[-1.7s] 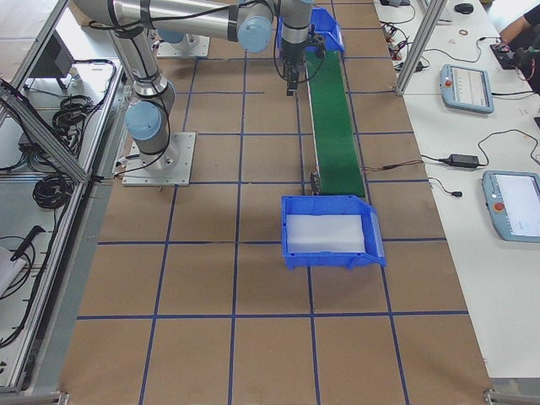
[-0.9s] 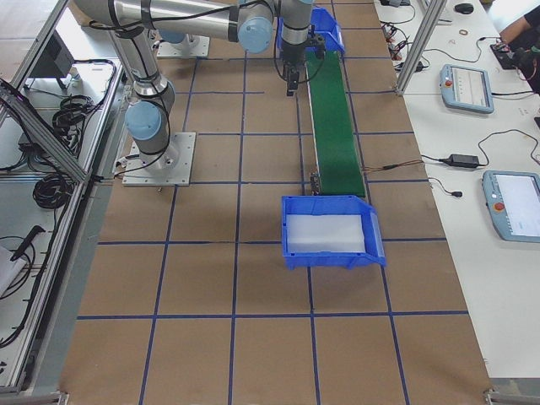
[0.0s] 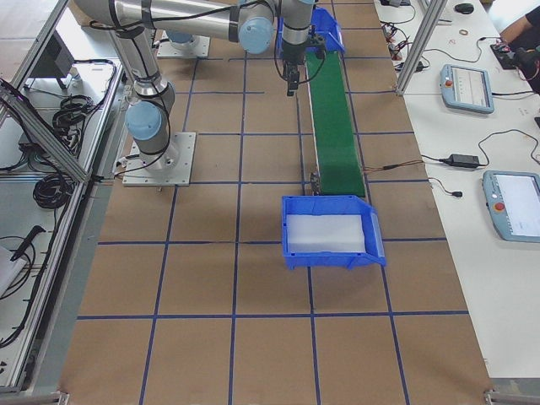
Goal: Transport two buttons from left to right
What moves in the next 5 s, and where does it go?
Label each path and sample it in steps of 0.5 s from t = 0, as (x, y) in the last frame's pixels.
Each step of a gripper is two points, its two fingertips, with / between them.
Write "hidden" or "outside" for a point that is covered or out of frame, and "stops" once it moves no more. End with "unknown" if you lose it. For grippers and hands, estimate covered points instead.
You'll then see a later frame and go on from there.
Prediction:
robot's left gripper: outside/(313, 8) (309, 12)/(310, 22) (315, 13)/(317, 23) (316, 15)/(318, 25) (318, 21)/(321, 30) (319, 29)/(322, 39) (318, 32)/(321, 41) (317, 33)/(321, 42) (316, 36)/(318, 42) (316, 32)/(317, 35) (313, 23)/(314, 27)

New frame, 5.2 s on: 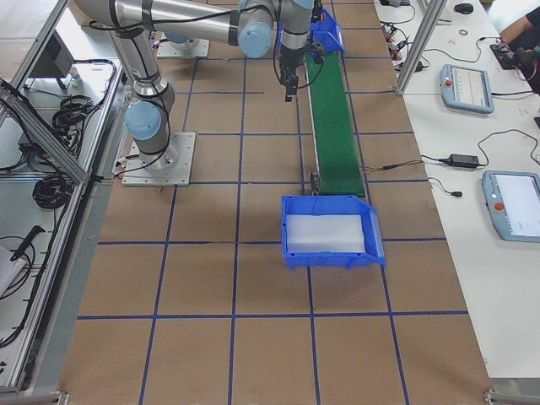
red-capped push button: hidden hidden hidden (324, 41) (325, 49) (325, 53) (324, 56) (323, 58) (324, 60) stops
robot's left gripper: (313, 18)/(314, 22) (313, 12)/(314, 16) (318, 26)/(319, 30) (321, 43)/(323, 46) (323, 49)/(325, 53) (322, 51)/(324, 55) (321, 53)/(322, 57) (319, 54)/(320, 58) (319, 45)/(322, 55) (319, 27)/(322, 38) (317, 10)/(320, 20)

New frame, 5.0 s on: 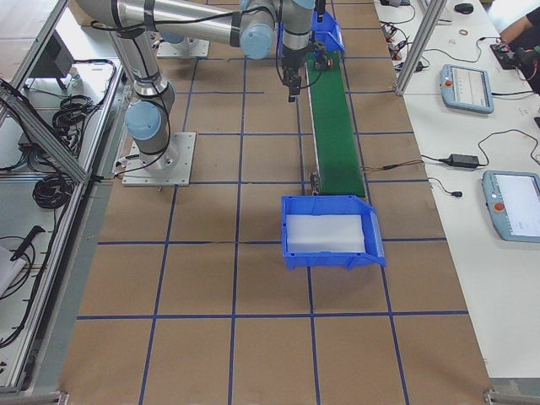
red-capped push button: (324, 64) (324, 66) (325, 69) (325, 71) (325, 73) (325, 75) (326, 77) (326, 79) (326, 81) stops
robot's left gripper: (317, 11)/(320, 21) (313, 8)/(316, 18) (308, 17)/(310, 26) (303, 26)/(306, 36) (299, 32)/(301, 42) (298, 35)/(300, 43) (300, 35)/(301, 39) (304, 25)/(305, 29) (305, 12)/(307, 17) (307, 10)/(309, 14) (315, 28)/(317, 32)

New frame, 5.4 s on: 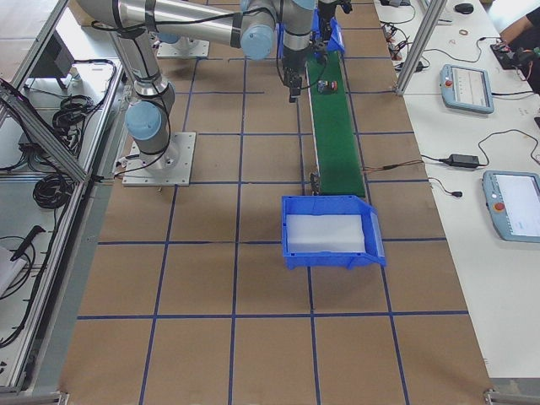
red-capped push button: (327, 87) (327, 89) (328, 91) (328, 93) (329, 96) (329, 98) (329, 101) (329, 103) (330, 105) (330, 104) (329, 101)
robot's left gripper: (322, 41)/(324, 45) (326, 45)/(327, 49) (326, 44)/(327, 49) (325, 47)/(326, 52) (324, 49)/(325, 54) (325, 35)/(327, 46) (313, 13)/(314, 24) outside outside stops
robot's right gripper: (286, 85)/(292, 101) (299, 75)/(303, 92) (312, 62)/(315, 78) (319, 71)/(322, 86) (322, 82)/(324, 98) (324, 88)/(325, 104) (325, 89)/(326, 105) (326, 91)/(327, 106) (325, 94)/(327, 109) (325, 99)/(326, 107) (324, 92)/(325, 97)

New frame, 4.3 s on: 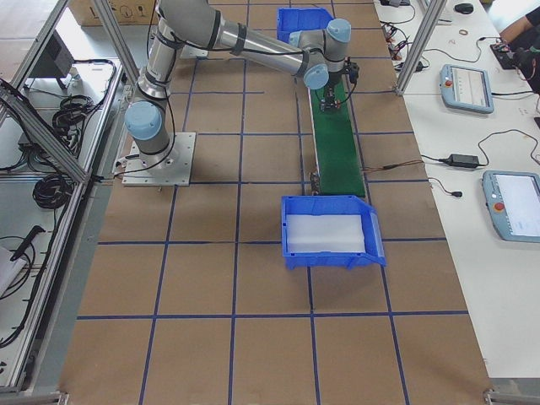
red-capped push button: (330, 106) (330, 103) (329, 99) (330, 138) (332, 194) (331, 226) (327, 232) (325, 236) stops
robot's right gripper: (325, 96)/(327, 109) (326, 98)/(326, 103) (323, 89)/(324, 95) (322, 135)/(325, 142) (325, 197)/(329, 206) (328, 225)/(332, 234) (323, 227)/(326, 235) (320, 231)/(323, 240) (321, 224)/(329, 246) (319, 189)/(328, 214) (327, 125)/(333, 146)

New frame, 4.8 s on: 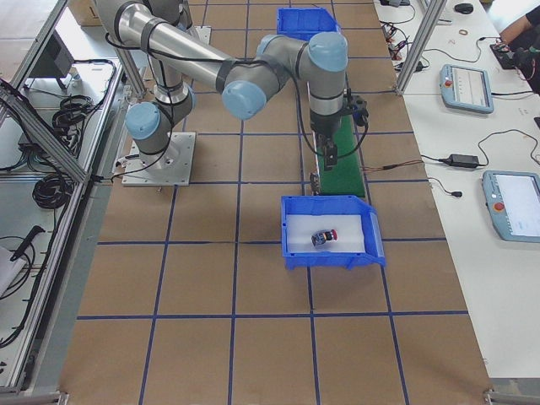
yellow-capped push button: hidden hidden hidden (324, 86) (324, 88) (324, 90) (325, 92) (325, 94) (325, 97) (326, 99) (326, 101)
robot's right gripper: (321, 147)/(328, 170) (327, 95)/(332, 113) (315, 81)/(319, 98) (315, 71)/(318, 87) (317, 69)/(319, 85) (314, 69)/(316, 85) (309, 72)/(309, 87) (319, 79)/(319, 95) (324, 89)/(324, 105) stops

